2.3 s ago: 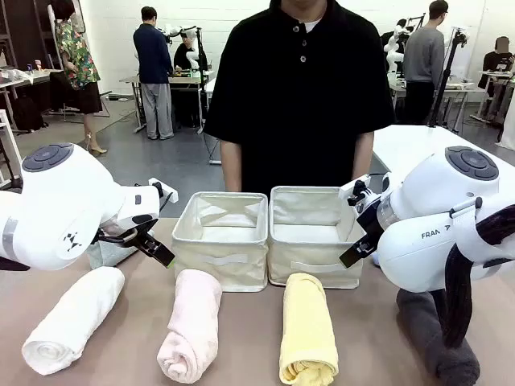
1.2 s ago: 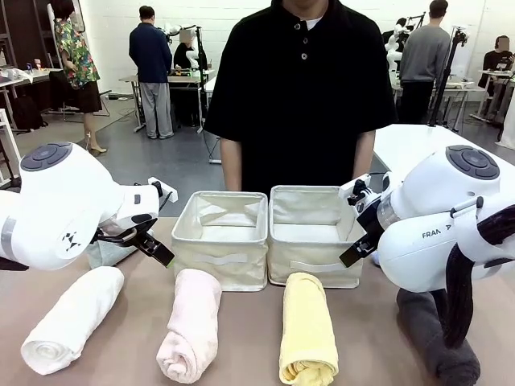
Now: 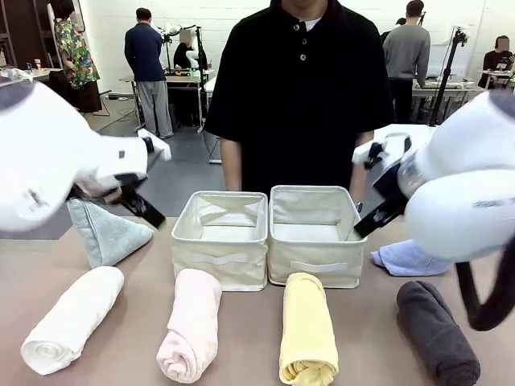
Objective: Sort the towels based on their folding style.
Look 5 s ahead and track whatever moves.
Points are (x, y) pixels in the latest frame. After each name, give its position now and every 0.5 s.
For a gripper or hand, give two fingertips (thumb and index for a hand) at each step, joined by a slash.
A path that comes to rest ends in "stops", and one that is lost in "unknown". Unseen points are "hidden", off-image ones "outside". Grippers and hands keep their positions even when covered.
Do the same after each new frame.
white rolled towel: (74, 319) (74, 319) (74, 319) (74, 319) (74, 319) (74, 319) (74, 319) (74, 319) (94, 287) (226, 231) (308, 217)
hand on the left: outside outside outside outside outside outside (255, 175)/(253, 186) (146, 248)/(119, 256) (127, 257)/(85, 265) (240, 218)/(232, 229) (310, 202)/(327, 218)
robot's left gripper: (162, 225)/(136, 204) (145, 152)/(115, 126) (146, 148)/(116, 122) (147, 147)/(120, 126) (74, 124)/(82, 124) (20, 129)/(36, 121) (9, 125)/(23, 107) outside/(16, 122) outside/(15, 123) outside/(15, 123) (14, 141)/(22, 124)
robot's right gripper: (388, 216)/(358, 234) (459, 154)/(414, 177) (460, 157)/(415, 180) (467, 156)/(423, 175) (506, 158)/(493, 159) outside outside outside outside stops

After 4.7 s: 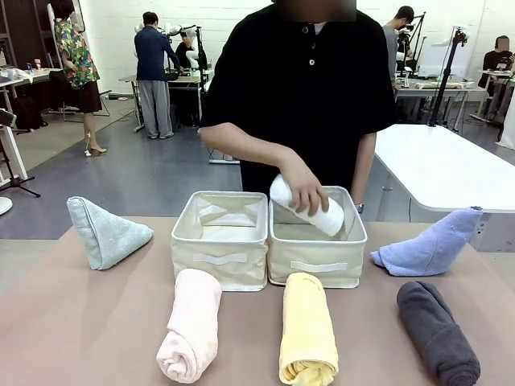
white rolled towel: (307, 205) (308, 224) stops
yellow rolled towel: (308, 331) (308, 331) (308, 331) (308, 331) (308, 331) (308, 331) (310, 309) (319, 198) (313, 229) (311, 236) (311, 236)
mint triangle-folded towel: (105, 233) (105, 233) (105, 233) (105, 233) (105, 233) (105, 233) (105, 233) (105, 233) (86, 222) (43, 178) (56, 168)
hand on the left: (310, 197)/(326, 210) (311, 205)/(327, 223) outside outside outside outside outside outside outside outside outside
hand on the right: outside outside outside outside outside outside (322, 225)/(348, 259) (315, 197)/(332, 225) (305, 220)/(301, 237) (310, 169)/(302, 173) outside
robot's left gripper: outside/(15, 123) (43, 152)/(38, 136) (75, 190)/(59, 178) (86, 202)/(70, 191) (86, 214)/(71, 202) (89, 219)/(75, 209) (89, 219)/(80, 211) (87, 217)/(84, 215) (78, 207)/(77, 204) outside outside

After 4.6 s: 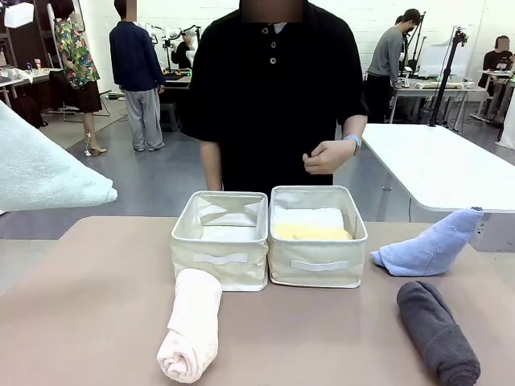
pink rolled towel: (192, 326) (192, 326) (192, 326) (192, 326) (192, 327) (196, 305) (232, 251) (305, 205) (318, 209) (317, 227) (316, 239)
mint triangle-folded towel: (34, 167) (62, 168) (89, 169) (64, 173) (0, 180) (4, 184) (38, 179) (110, 166) (149, 167) (179, 171) (200, 185)
hand on the left: outside outside outside (249, 213)/(234, 228) (222, 298)/(183, 324) (217, 294)/(178, 319) (250, 238)/(225, 253) (311, 179)/(322, 190) (323, 185)/(339, 199) (321, 208)/(335, 225) (324, 224)/(330, 241)
robot's left gripper: outside outside (19, 122)/(24, 119) (52, 123)/(57, 120) outside outside outside (87, 117)/(92, 114) (159, 135)/(162, 132) (170, 141)/(173, 138) (177, 148)/(180, 146)

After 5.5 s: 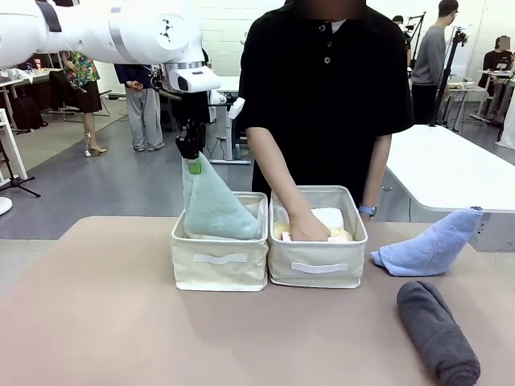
mint triangle-folded towel: (215, 206) (213, 219) (212, 232) (211, 239) (210, 238) stops
hand on the left: (328, 235)/(323, 250) (320, 221)/(321, 235) (312, 206)/(318, 220) (307, 198)/(317, 211) outside outside outside outside outside outside outside
robot's left gripper: (196, 172)/(198, 169) (197, 193)/(198, 190) (197, 217)/(198, 215) (193, 227)/(201, 215) (193, 229)/(201, 216) (193, 226)/(203, 211) (188, 205)/(201, 188) (178, 185)/(193, 167) (140, 144)/(156, 127) (56, 116)/(77, 103) (52, 128)/(72, 116)

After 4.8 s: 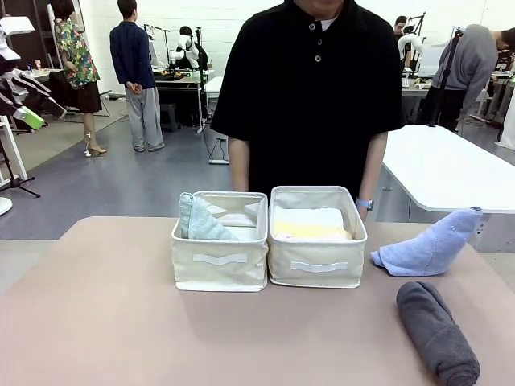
dark gray rolled towel: (438, 334) (438, 334) (438, 334) (438, 334) (438, 334) (439, 336) (413, 278) (344, 199) (321, 207) (311, 214) (311, 215)
hand on the right: outside outside (377, 208)/(382, 222) (398, 261)/(419, 277) (398, 332)/(458, 351) (418, 335)/(463, 356) (389, 270)/(425, 284) (336, 183)/(330, 183) (312, 193)/(299, 190) (289, 201)/(295, 213) (297, 181)/(298, 192)
robot's left gripper: (43, 126)/(64, 115) (55, 128)/(75, 116) (49, 113)/(67, 104) (28, 105)/(50, 100) (34, 104)/(55, 98) stops
robot's right gripper: outside outside outside outside outside (501, 235)/(505, 268) outside outside outside outside (513, 180)/outside

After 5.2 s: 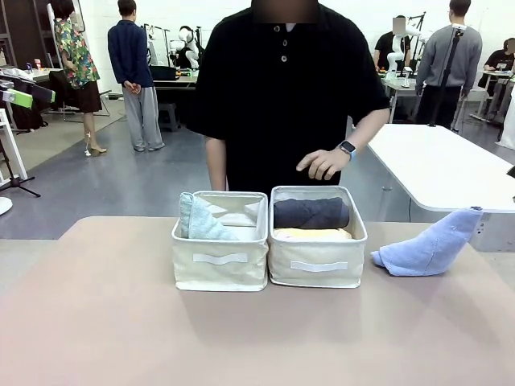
blue triangle-folded towel: (431, 246) (431, 246) (431, 246) (431, 246) (431, 246) (431, 246) (431, 246) (431, 246) (433, 239) (450, 201) (467, 157)
robot's right gripper: (513, 178)/outside (502, 176)/outside (474, 187)/(499, 208) (462, 197)/(480, 218) (462, 198)/(479, 219) (453, 214)/(470, 232) (448, 220)/(458, 230) (450, 221)/(458, 230) (455, 225)/(457, 228) (483, 164)/(486, 168) (505, 131)/(508, 134)

